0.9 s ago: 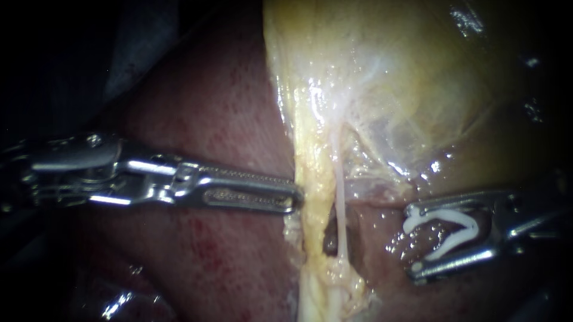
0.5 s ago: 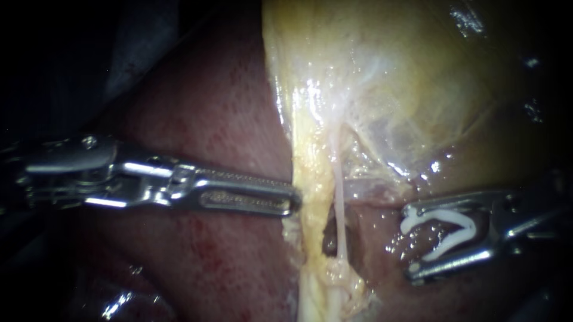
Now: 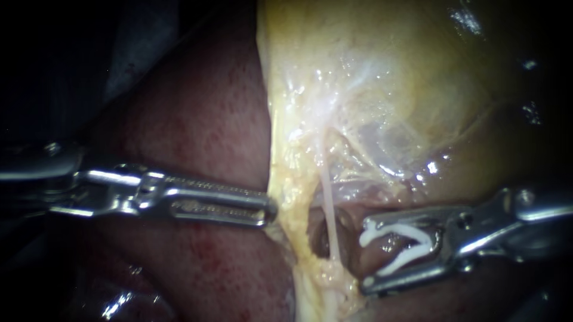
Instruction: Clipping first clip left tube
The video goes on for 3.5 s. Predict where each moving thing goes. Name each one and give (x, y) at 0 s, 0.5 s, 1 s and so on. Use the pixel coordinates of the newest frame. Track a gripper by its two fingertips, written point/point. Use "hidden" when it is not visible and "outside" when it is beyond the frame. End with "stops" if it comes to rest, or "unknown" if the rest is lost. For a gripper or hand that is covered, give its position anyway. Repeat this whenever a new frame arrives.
white surgical clip: (397, 250) (357, 257) (338, 257) (321, 264) (306, 269) (296, 272) stops
left gripper: (277, 206)/(272, 216) (274, 215)/(270, 225) stops
right gripper: (364, 223)/(362, 290) (328, 230)/(319, 292) (311, 229)/(299, 288) (295, 242)/(283, 296) (281, 252)/(269, 303) (269, 256)/(258, 305) (265, 269)/(262, 288) (265, 272)/(264, 284)

